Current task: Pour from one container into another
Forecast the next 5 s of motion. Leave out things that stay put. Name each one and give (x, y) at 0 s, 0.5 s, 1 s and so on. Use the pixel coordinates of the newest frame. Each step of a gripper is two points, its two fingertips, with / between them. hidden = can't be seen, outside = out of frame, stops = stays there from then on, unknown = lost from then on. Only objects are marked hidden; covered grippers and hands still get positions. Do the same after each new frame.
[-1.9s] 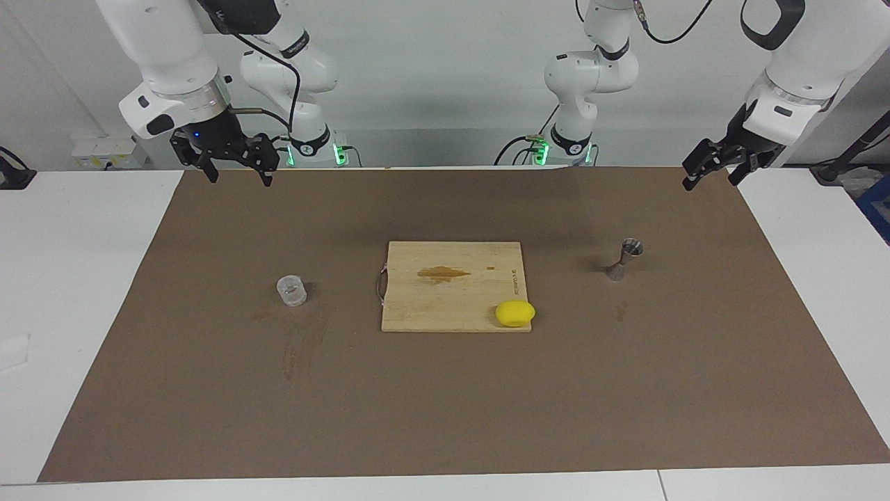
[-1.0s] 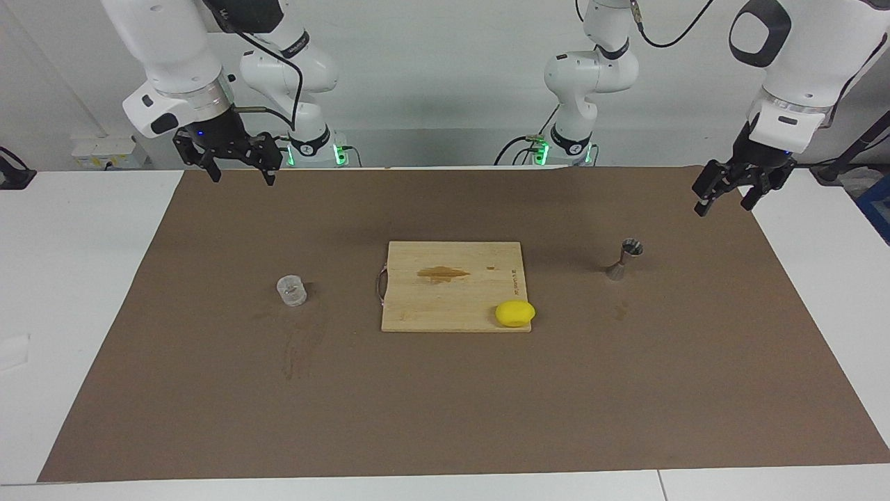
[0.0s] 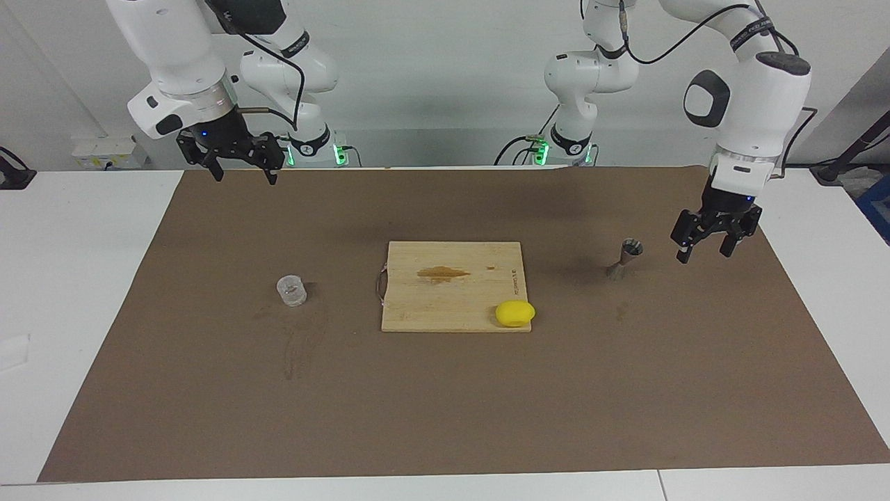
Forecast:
robot's left gripper: (683, 262)/(723, 256) (635, 268)/(675, 265) (610, 250)/(650, 249) (625, 241)/(661, 254) (627, 237)/(653, 268) (622, 231)/(637, 269) (634, 221)/(651, 255) (620, 230)/(637, 261) stops

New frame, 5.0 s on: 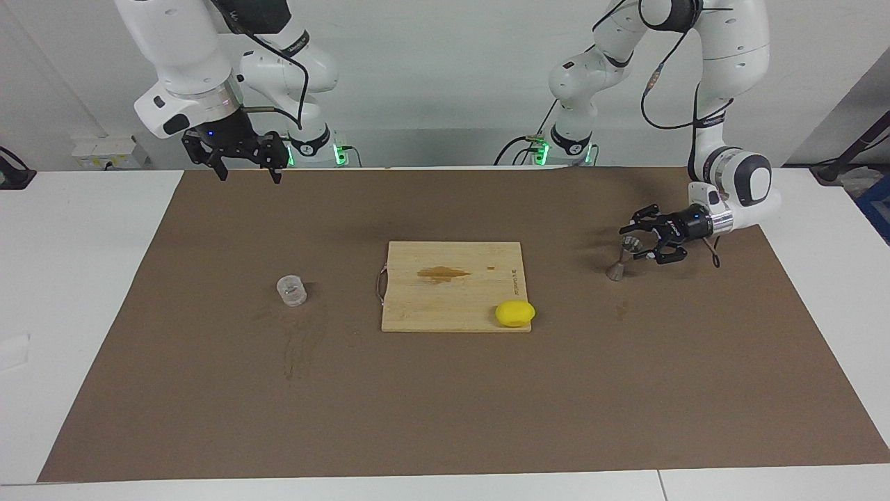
metal jigger: (623, 259) (622, 259) (613, 257) (575, 254) (517, 244) (458, 242) (431, 248) (428, 255) stops
robot's left gripper: (624, 233)/(638, 256) (626, 237)/(636, 254) (621, 237)/(630, 255) (583, 232)/(588, 252) (526, 223)/(529, 243) (462, 221)/(466, 242) (428, 227)/(435, 245) (424, 235)/(432, 251) (426, 230)/(440, 258) (440, 239)/(458, 269) (478, 243)/(494, 272)

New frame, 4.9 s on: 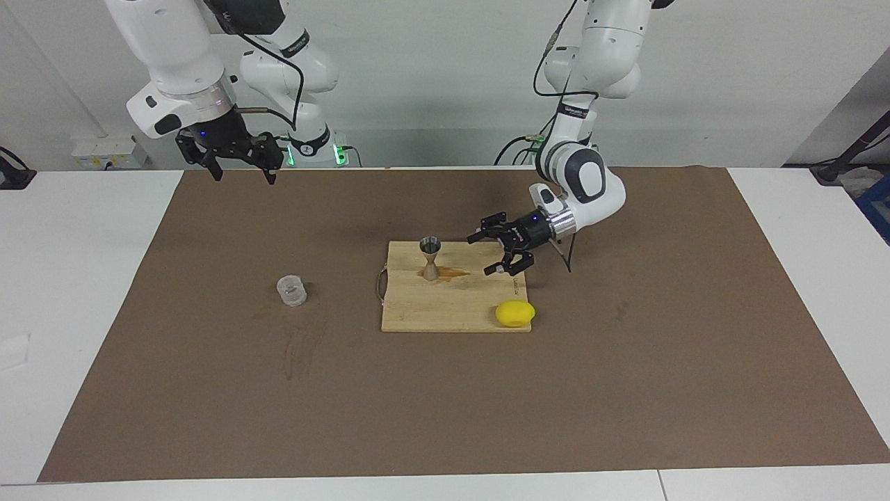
robot's left gripper: (468, 244)/(485, 273) (521, 237)/(533, 264) (578, 234)/(583, 261) (631, 239)/(634, 266) (685, 236)/(695, 268) (718, 223)/(741, 259) (717, 205)/(759, 236) (709, 203)/(757, 218) (697, 205)/(744, 211) stops
robot's right gripper: (221, 176)/(271, 180) (221, 176)/(271, 180) (221, 176)/(271, 180) (221, 176)/(271, 180) (219, 177)/(269, 180) (225, 180)/(261, 194) (241, 220)/(256, 247) (255, 261)/(257, 294) (271, 272)/(269, 307) (288, 271)/(285, 304) (294, 273)/(290, 303)

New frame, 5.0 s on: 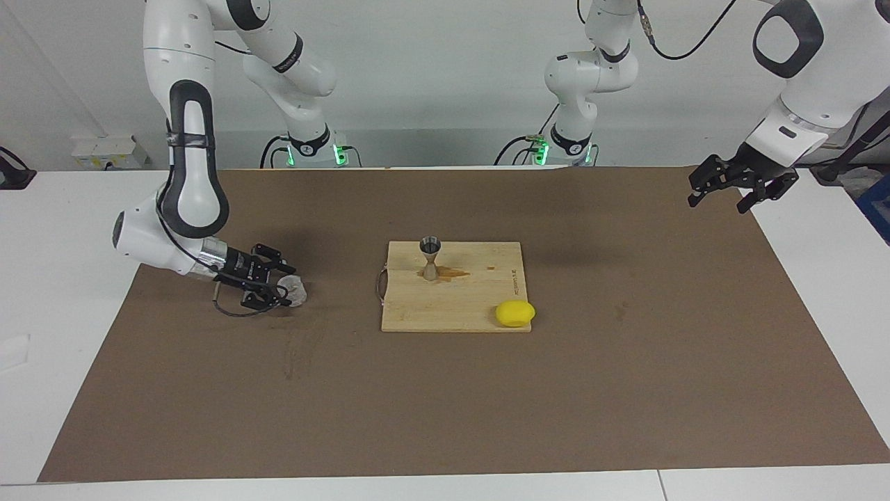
small clear cup: (292, 291) (292, 287) (306, 277) (350, 264) (388, 256) (401, 253) stops
robot's left gripper: (695, 202)/(740, 208) (688, 194)/(733, 198) (690, 192)/(734, 195) (692, 189)/(737, 192) (690, 183)/(734, 186) (687, 191)/(730, 192) (678, 191)/(721, 191) (672, 192)/(715, 192) (679, 193)/(724, 191) stops
robot's right gripper: (294, 273)/(291, 303) (298, 280)/(296, 298) (316, 267)/(314, 285) (352, 258)/(351, 277) (388, 252)/(387, 270) (405, 246)/(407, 263) (412, 240)/(418, 255) stops

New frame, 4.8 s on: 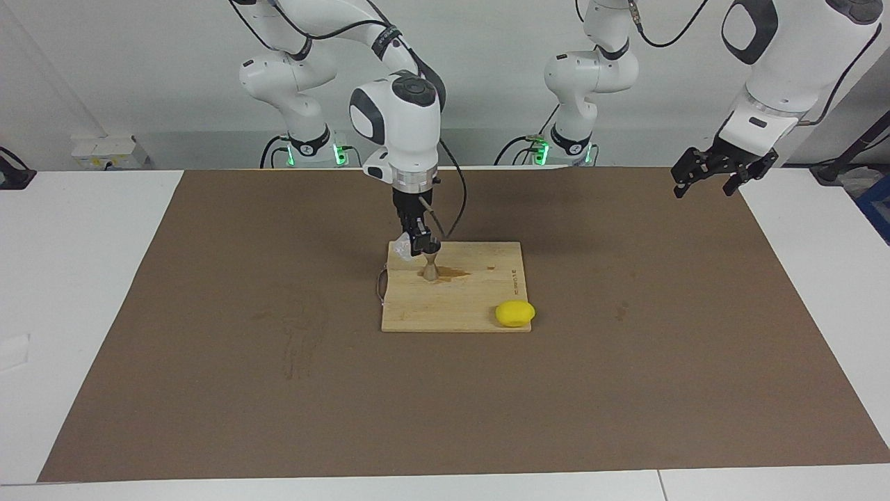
small clear cup: (406, 248) (402, 250) (371, 261) (310, 278) (293, 285) stops
robot's right gripper: (408, 239)/(416, 253) (406, 242)/(410, 258) (363, 257)/(364, 276) (316, 271)/(314, 290) (298, 278)/(296, 297) (291, 280)/(286, 299) (276, 277)/(266, 304) (261, 264)/(257, 292) (302, 243)/(323, 264) (294, 249)/(331, 257) (224, 209)/(270, 217)

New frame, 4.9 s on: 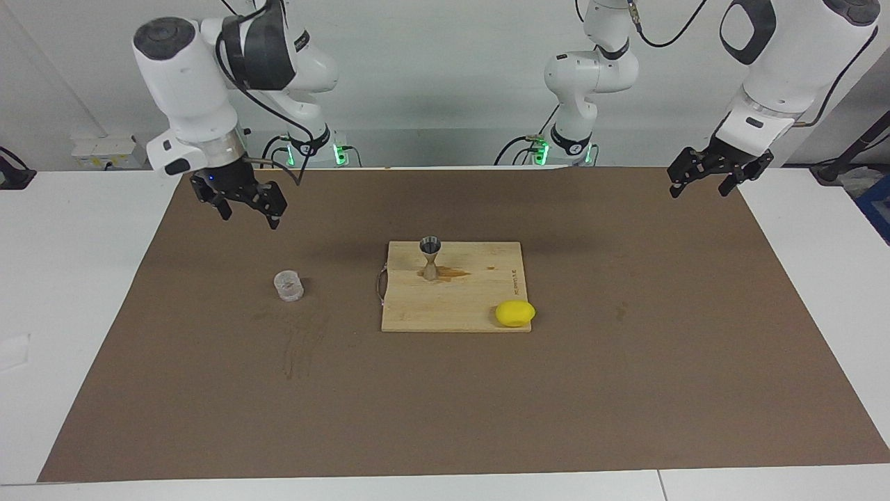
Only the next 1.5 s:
robot's right gripper: (233, 220)/(277, 228) (210, 183)/(260, 189) (219, 187)/(268, 191) (219, 188)/(268, 191)

